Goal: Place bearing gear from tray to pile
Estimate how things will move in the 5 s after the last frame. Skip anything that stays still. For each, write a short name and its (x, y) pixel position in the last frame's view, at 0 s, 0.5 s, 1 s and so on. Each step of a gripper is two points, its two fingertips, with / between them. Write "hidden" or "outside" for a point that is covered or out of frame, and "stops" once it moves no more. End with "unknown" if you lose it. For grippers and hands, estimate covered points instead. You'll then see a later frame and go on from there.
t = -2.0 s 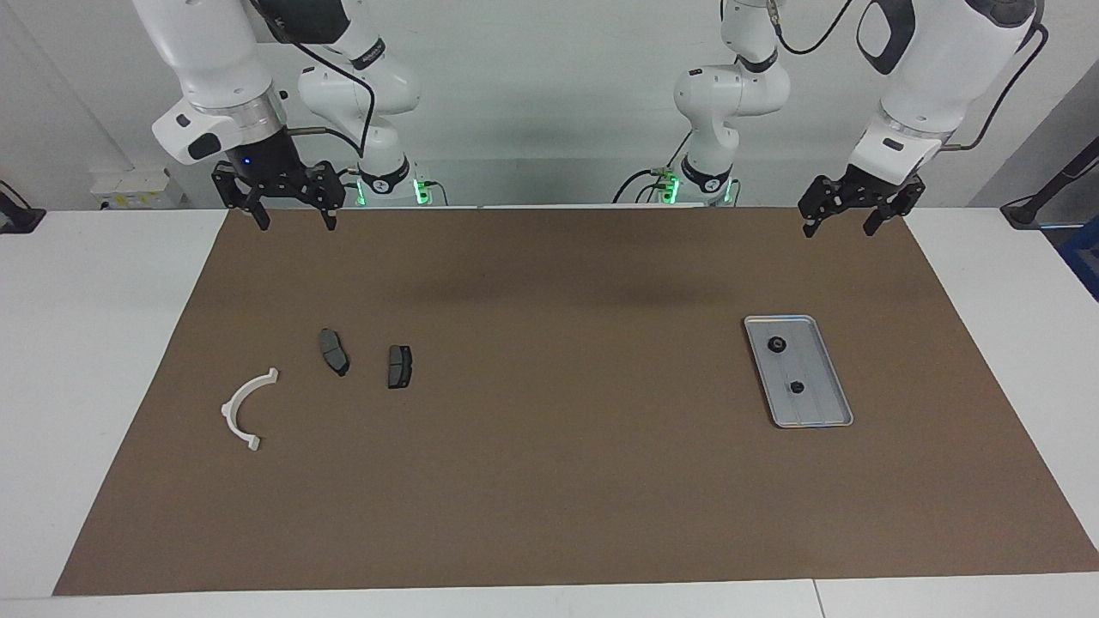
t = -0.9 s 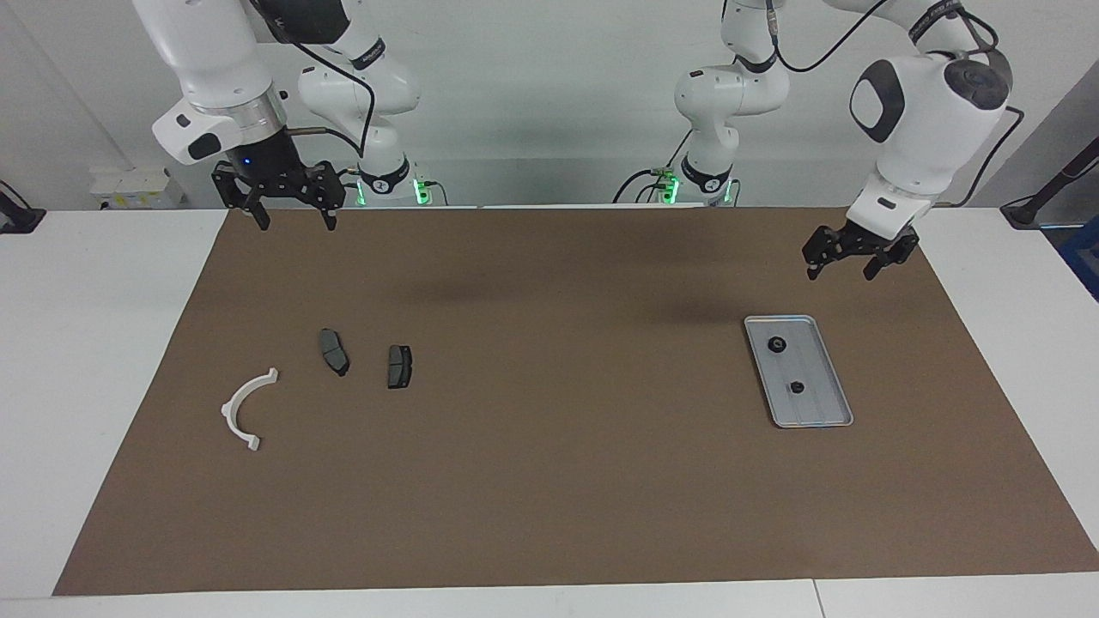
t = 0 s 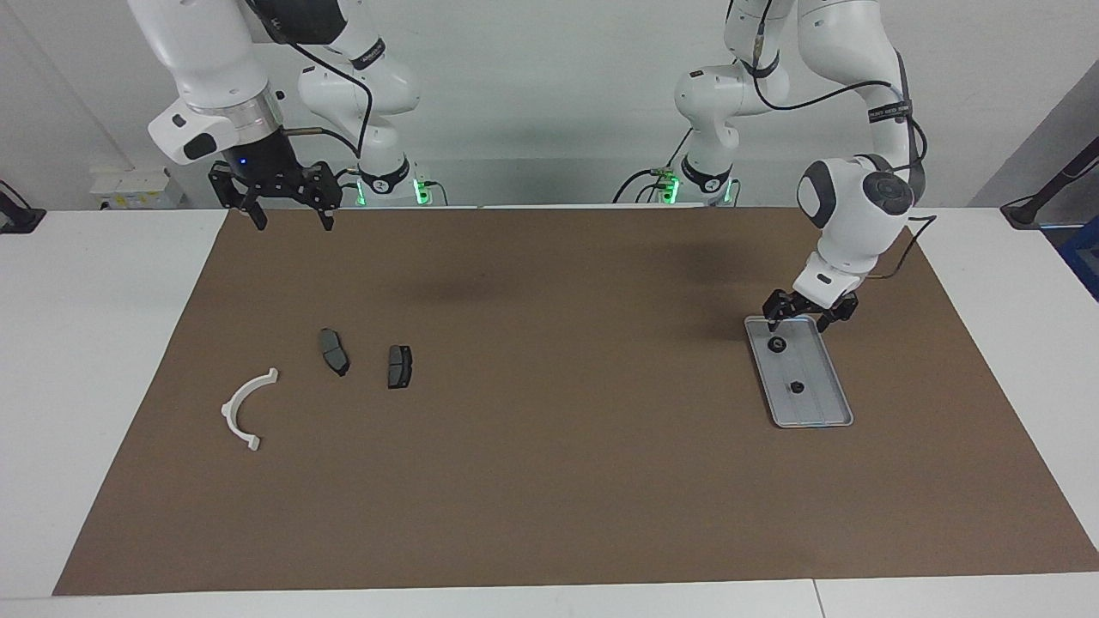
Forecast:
larger black bearing gear: (776, 343) (776, 343) (776, 343) (777, 344) (781, 343) (751, 323) (617, 327) (585, 351) stops
robot's left gripper: (774, 329)/(819, 329) (766, 339)/(809, 339) (762, 345)/(805, 345) (769, 348)/(795, 348) (783, 349)/(799, 349) (732, 327)/(751, 326) (595, 330)/(613, 328) (578, 358)/(595, 355) (575, 363)/(591, 360) (568, 359)/(585, 357) (577, 360)/(617, 354)
robot's right gripper: (265, 226)/(327, 226) (264, 225)/(326, 226) (264, 225)/(326, 226) (264, 225)/(326, 226) (264, 225)/(325, 226) (263, 225)/(325, 226) (262, 225)/(324, 226) (265, 227)/(326, 228) (285, 254)/(344, 254) (347, 309)/(400, 309) (372, 341)/(422, 341)

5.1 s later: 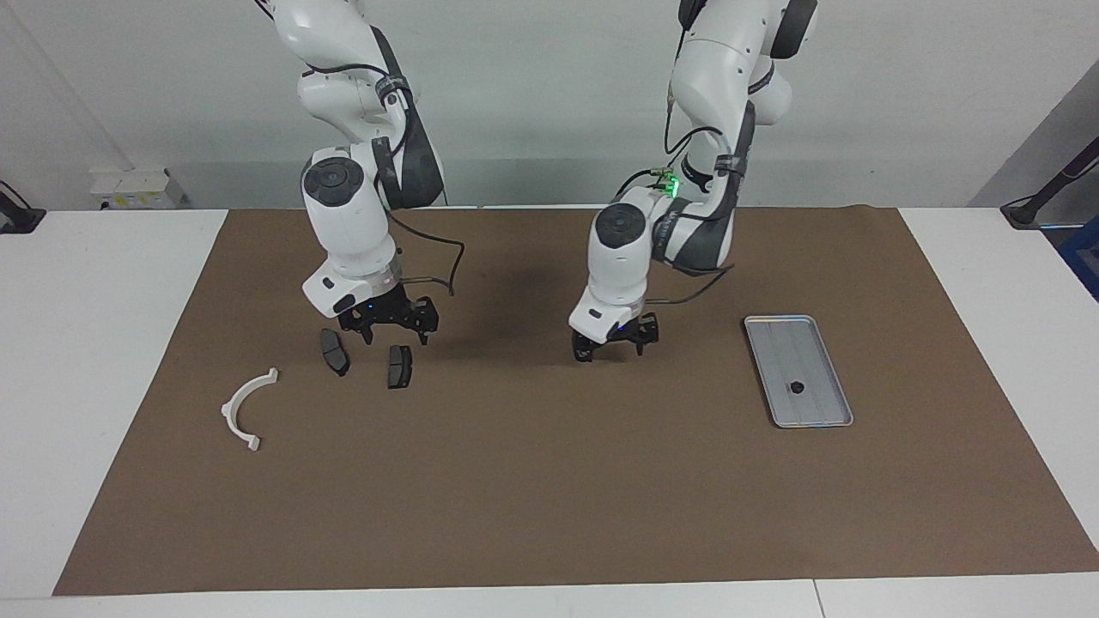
larger black bearing gear: (582, 354) (582, 354) (582, 354) (582, 354) (582, 354) (582, 354) (582, 354) (582, 354) (578, 355) (530, 362) (378, 390)
smaller black bearing gear: (797, 386) (797, 386) (797, 386) (797, 386) (797, 386) (797, 386) (797, 386) (797, 386) (808, 384) (826, 373) (734, 359)
robot's left gripper: (590, 360)/(635, 354) (784, 330)/(839, 328) (800, 373)/(850, 372) (800, 391)/(848, 389) (779, 385)/(824, 384) (777, 384)/(823, 384) (775, 383)/(820, 383) (782, 386)/(812, 386) (797, 389)/(809, 390) (841, 369)/(855, 369) (697, 354)/(710, 352)
robot's right gripper: (372, 341)/(422, 342) (412, 332)/(461, 337) (486, 325)/(533, 333) (549, 339)/(593, 353) (558, 354)/(602, 370) (561, 353)/(603, 369) (562, 352)/(600, 368) (570, 352)/(598, 365) (578, 356)/(593, 363) (535, 359)/(551, 367) (339, 392)/(359, 393)

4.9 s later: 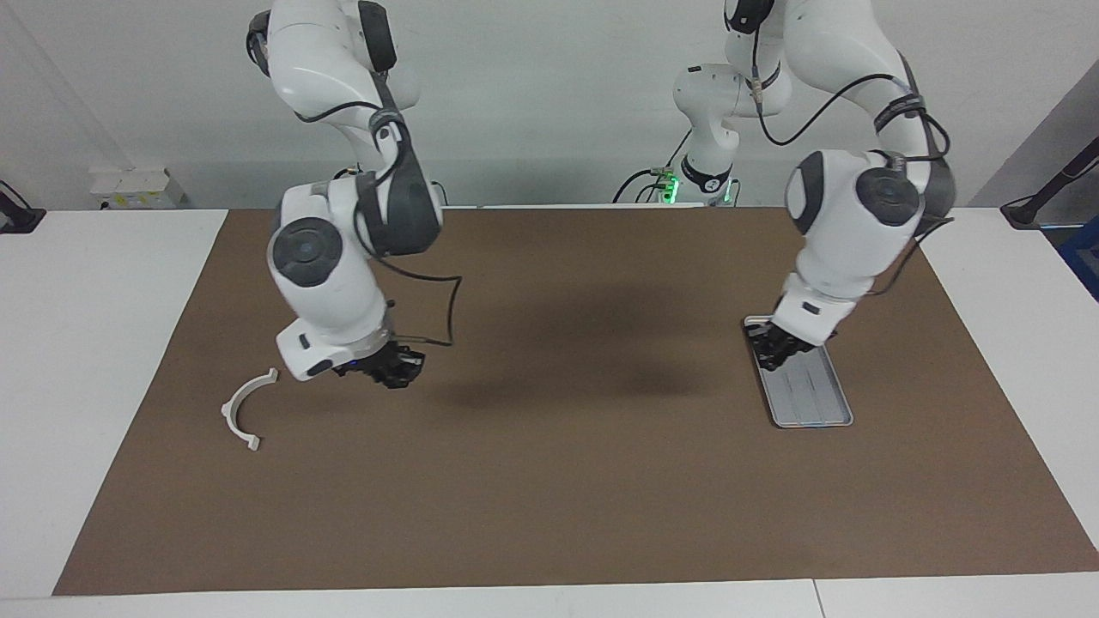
larger black bearing gear: (392, 379) (340, 420) (326, 440) stops
smaller black bearing gear: (768, 364) (633, 345) (580, 352) (577, 361) stops
robot's left gripper: (755, 363)/(768, 361) (596, 335)/(608, 333) (576, 358)/(587, 356) (571, 362)/(582, 360) (569, 365)/(589, 361) (606, 376)/(652, 368) (805, 356)/(862, 350) (853, 247)/(914, 243) (839, 234)/(898, 230) (842, 229)/(901, 225) (833, 229)/(891, 226)
robot's right gripper: (376, 379)/(396, 383) (306, 427)/(325, 426) (317, 445)/(335, 444) (312, 442)/(348, 439) (318, 386)/(373, 383) (394, 350)/(445, 361) (500, 330)/(544, 350) (548, 346)/(588, 368) (559, 353)/(598, 374) (562, 358)/(595, 375) (567, 362)/(592, 375)

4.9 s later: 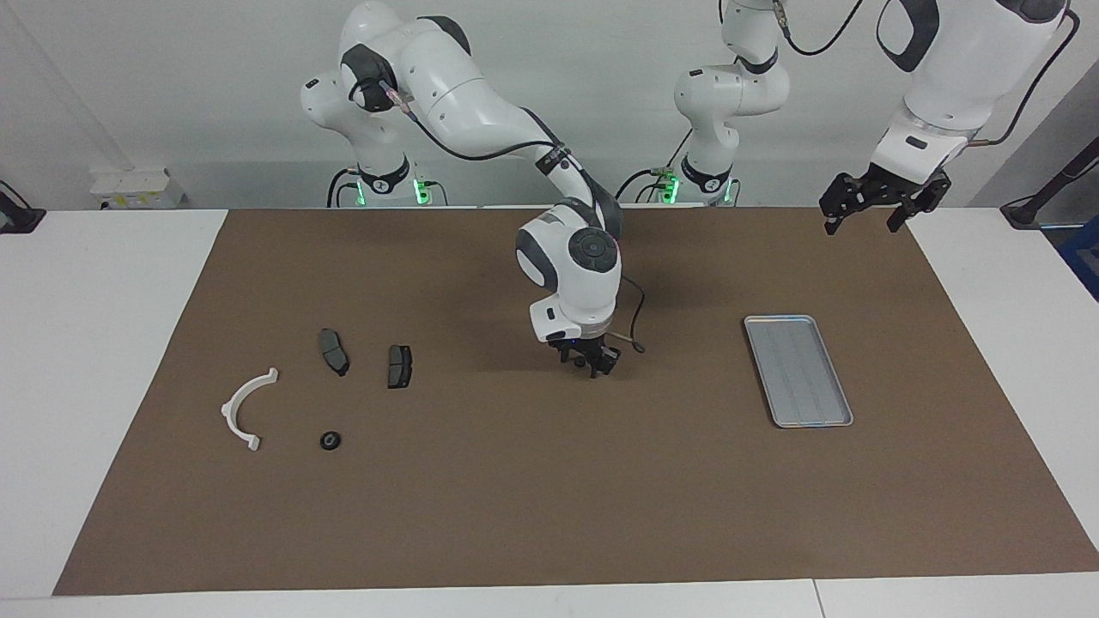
smaller black bearing gear: (579, 362) (575, 364) (499, 394) (380, 443) stops
robot's left gripper: (834, 229)/(892, 226) (830, 229)/(887, 226) (824, 230)/(881, 227) (812, 230)/(867, 230) stops
robot's right gripper: (566, 361)/(593, 375) (575, 365)/(585, 371) (496, 391)/(507, 395) (375, 445)/(388, 446) (373, 454)/(386, 454) (354, 449)/(403, 450) (334, 431)/(388, 432) (301, 392)/(357, 394) (274, 259)/(335, 262) (272, 181)/(333, 184) (272, 183)/(333, 186)

